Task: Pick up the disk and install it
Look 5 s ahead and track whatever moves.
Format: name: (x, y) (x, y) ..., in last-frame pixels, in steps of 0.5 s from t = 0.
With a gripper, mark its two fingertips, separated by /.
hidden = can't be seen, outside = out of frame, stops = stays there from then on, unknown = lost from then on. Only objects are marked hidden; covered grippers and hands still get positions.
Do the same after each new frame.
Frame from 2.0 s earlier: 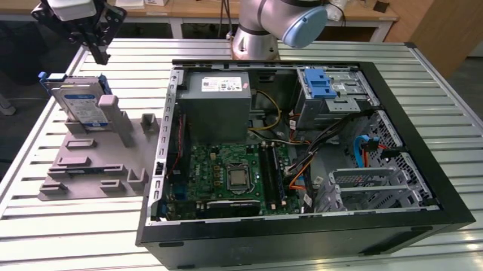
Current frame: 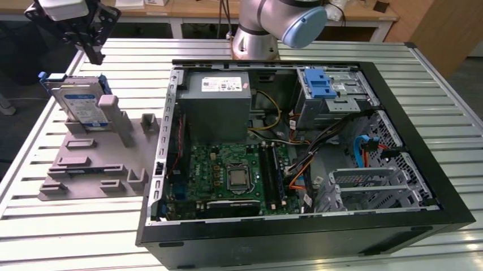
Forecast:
black robot gripper: (96, 64)/(100, 59) (95, 64)/(99, 59) (94, 64)/(99, 59) (93, 64)/(97, 59) (90, 64)/(95, 59) (85, 64)/(90, 59) (81, 64)/(85, 59) (76, 63)/(81, 59) (71, 63)/(75, 59) (64, 63)/(69, 59) (57, 63)/(62, 59)

